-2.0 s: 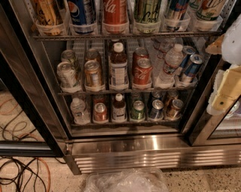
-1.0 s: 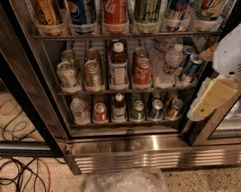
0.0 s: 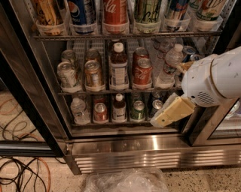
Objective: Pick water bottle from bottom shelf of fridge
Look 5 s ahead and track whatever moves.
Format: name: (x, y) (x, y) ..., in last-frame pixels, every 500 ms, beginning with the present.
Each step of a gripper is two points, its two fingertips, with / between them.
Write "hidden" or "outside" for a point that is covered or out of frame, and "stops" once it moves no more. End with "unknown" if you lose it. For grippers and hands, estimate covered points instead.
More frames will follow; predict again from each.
robot gripper: (152, 123)/(176, 66) (147, 123)/(174, 69) (127, 137)/(158, 87) (108, 148)/(141, 103) (104, 144)/(139, 101) (105, 139)/(140, 100) (111, 132)/(148, 98) (106, 134)/(141, 100) (105, 135)/(139, 101) (97, 136)/(134, 104) (85, 139)/(124, 111)

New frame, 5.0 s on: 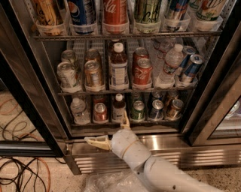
robot gripper: (85, 139)/(124, 111) (80, 141)/(119, 112) (75, 143)/(113, 114) (71, 142)/(108, 115) (68, 137)/(105, 113) (67, 137)/(104, 114) (66, 136)/(103, 114) (70, 130)/(98, 114) (75, 126)/(92, 116) (76, 125)/(90, 117) (70, 128)/(95, 114)

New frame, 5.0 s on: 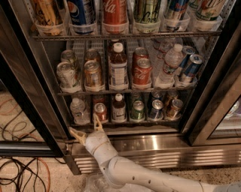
robot gripper: (70, 128)/(95, 114) (69, 125)/(90, 113) (68, 123)/(87, 111) (67, 119)/(87, 107) (65, 114)/(87, 103) (65, 111)/(85, 101) (68, 109)/(84, 102) (69, 109)/(84, 103) (69, 108)/(84, 101) (69, 107)/(84, 100) (70, 106)/(84, 99)

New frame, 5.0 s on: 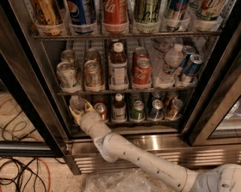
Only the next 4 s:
clear water bottle: (79, 108) (80, 109) (79, 112) (78, 110) (80, 111) (83, 115) (88, 124) (94, 135) (101, 145)
clear water bottle: (81, 101) (81, 101) (81, 101) (81, 101) (80, 101) (80, 103) (79, 105) (77, 114) (77, 124)
clear water bottle: hidden hidden hidden hidden hidden hidden hidden (79, 99) (77, 104)
robot gripper: (70, 106)/(84, 99) (70, 108)/(85, 100) (70, 111)/(85, 103) (68, 111)/(83, 101) (70, 112)/(85, 101) (74, 117)/(88, 105) (80, 126)/(92, 113) (85, 135)/(98, 122) (92, 146)/(104, 131)

